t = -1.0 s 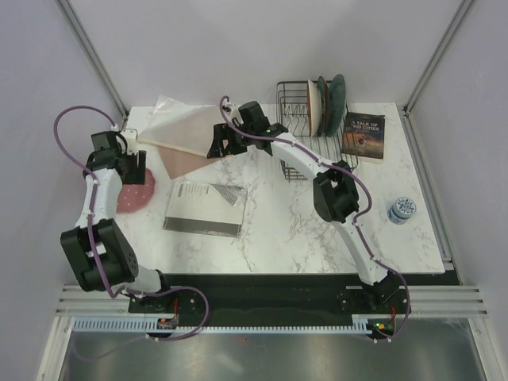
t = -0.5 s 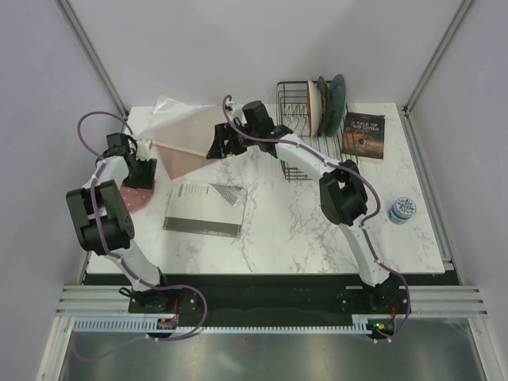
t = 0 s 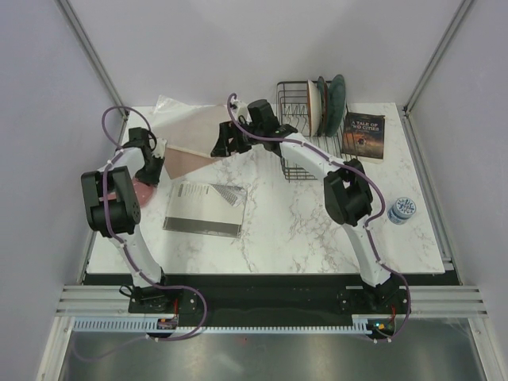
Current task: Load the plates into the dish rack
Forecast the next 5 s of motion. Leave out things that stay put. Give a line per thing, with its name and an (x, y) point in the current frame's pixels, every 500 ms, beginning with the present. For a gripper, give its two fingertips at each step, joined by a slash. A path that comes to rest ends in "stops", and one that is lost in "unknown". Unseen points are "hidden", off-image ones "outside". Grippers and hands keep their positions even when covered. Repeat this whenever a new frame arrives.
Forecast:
pink polka-dot plate: (130, 187) (134, 175) (151, 167) (167, 174) (190, 181) (200, 180) (215, 159) (235, 122) hidden (300, 92) (300, 96)
robot's left gripper: (149, 185)/(156, 186) (152, 184)/(152, 184) (160, 179)/(160, 179) (179, 201)/(179, 201) (190, 206)/(190, 206) (196, 204)/(196, 204) (201, 201)/(201, 201) (152, 146)/(178, 165) (156, 159)/(187, 174) (160, 164)/(190, 179) (162, 166)/(191, 182)
robot's right gripper: (212, 154)/(227, 150) (223, 148)/(239, 142) (242, 151)/(257, 151) (235, 144)/(242, 149) (221, 161)/(231, 165) (216, 171)/(226, 175) (219, 167)/(222, 168) (240, 128)/(244, 128) (293, 78)/(300, 78) (302, 81)/(308, 80) (302, 88)/(307, 86)

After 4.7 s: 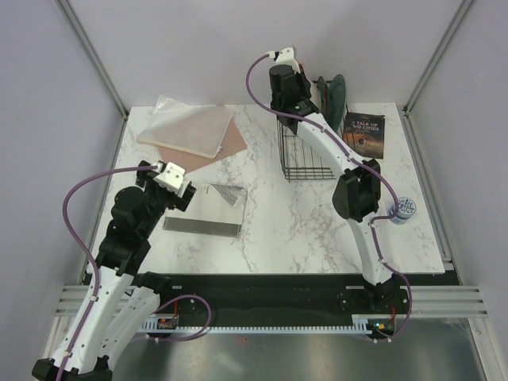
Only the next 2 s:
pink polka-dot plate: (300, 92) (300, 99) (299, 105) (301, 108) (302, 109)
robot's left gripper: (161, 165)/(190, 181) (163, 166)/(192, 182) (166, 165)/(194, 181) (165, 164)/(194, 180) (171, 154)/(199, 169)
robot's right gripper: (303, 83)/(308, 82) (301, 91)/(306, 90) (299, 97)/(306, 95) (288, 97)/(306, 92) (283, 76)/(314, 70)

